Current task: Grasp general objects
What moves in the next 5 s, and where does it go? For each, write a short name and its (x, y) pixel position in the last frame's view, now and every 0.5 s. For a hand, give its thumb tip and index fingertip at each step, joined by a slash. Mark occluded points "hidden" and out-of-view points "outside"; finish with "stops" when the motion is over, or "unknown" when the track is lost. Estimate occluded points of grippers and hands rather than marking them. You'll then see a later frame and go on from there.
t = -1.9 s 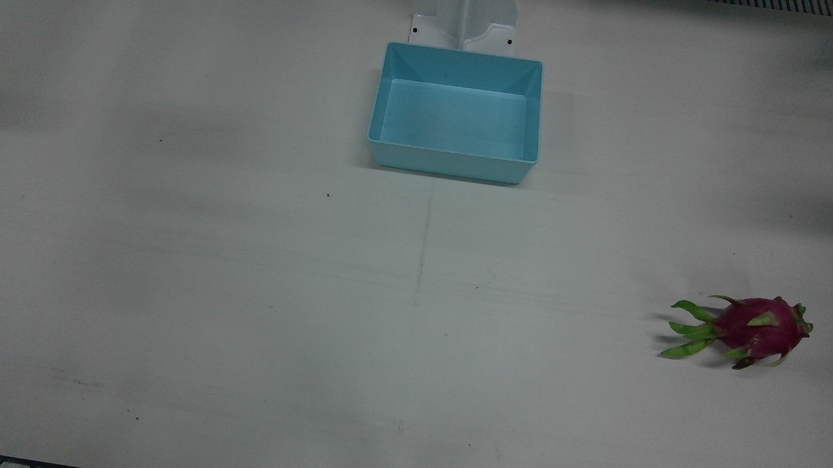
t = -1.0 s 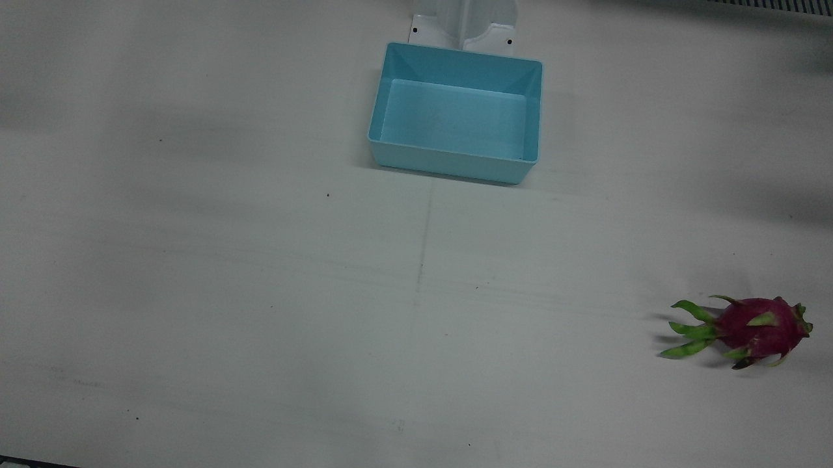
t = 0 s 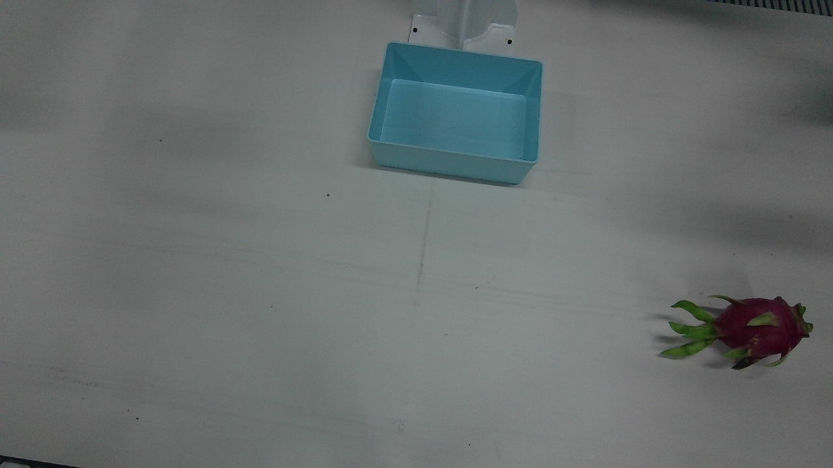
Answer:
white robot hand: outside outside outside outside (737, 267)/(767, 345) (748, 276)/(786, 355) (738, 272)/(774, 352) (734, 275)/(770, 354) (736, 284)/(773, 362) (738, 293)/(777, 369) (735, 293)/(771, 365)

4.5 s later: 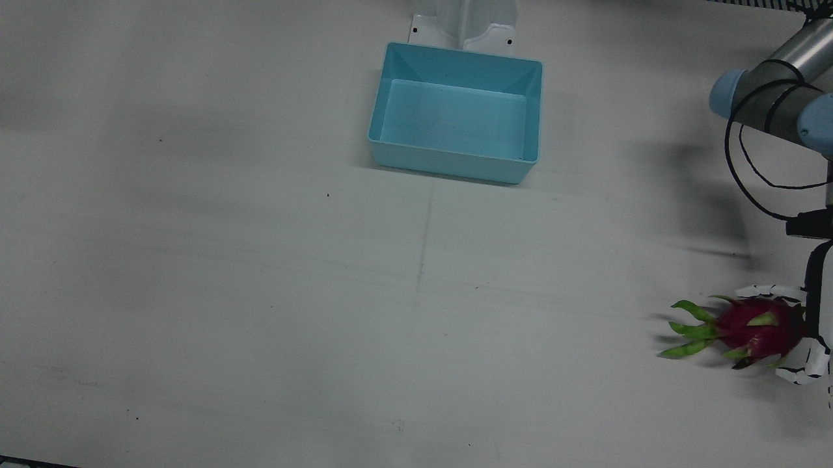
dragon fruit: (751, 329) (750, 328) (749, 327) (749, 326) (750, 327) (751, 328) (751, 328) (743, 320) (735, 313) (693, 269) (621, 192)
white robot hand: (738, 292)/(777, 369) (735, 293)/(772, 365) (733, 294)/(766, 360) (731, 295)/(762, 356) (735, 298)/(762, 357) (739, 300)/(763, 357) (740, 299)/(764, 357) (732, 287)/(763, 354) (724, 275)/(762, 351) (688, 232)/(713, 309) (629, 162)/(622, 233)

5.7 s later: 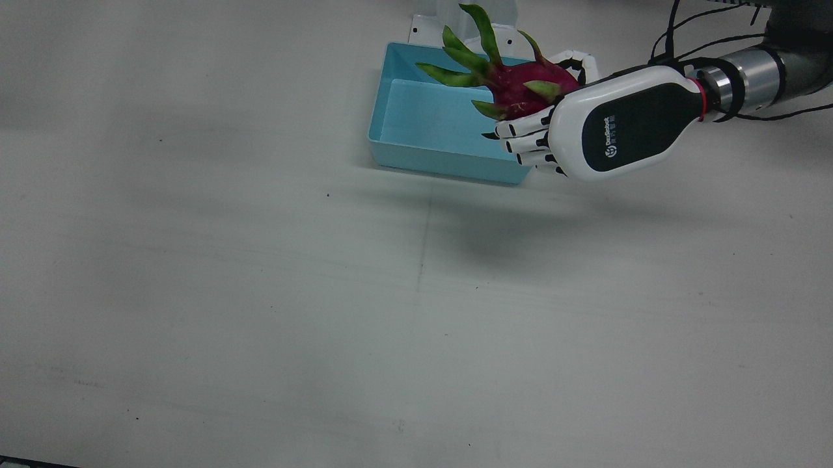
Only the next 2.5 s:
dragon fruit: (522, 86) hidden hidden hidden hidden (441, 121)
white robot hand: (547, 65)/(497, 129) (499, 35)/(448, 70) (451, 5)/(399, 11) (426, 0)/(370, 0) (406, 0)/(346, 0) (386, 0)/(321, 0)

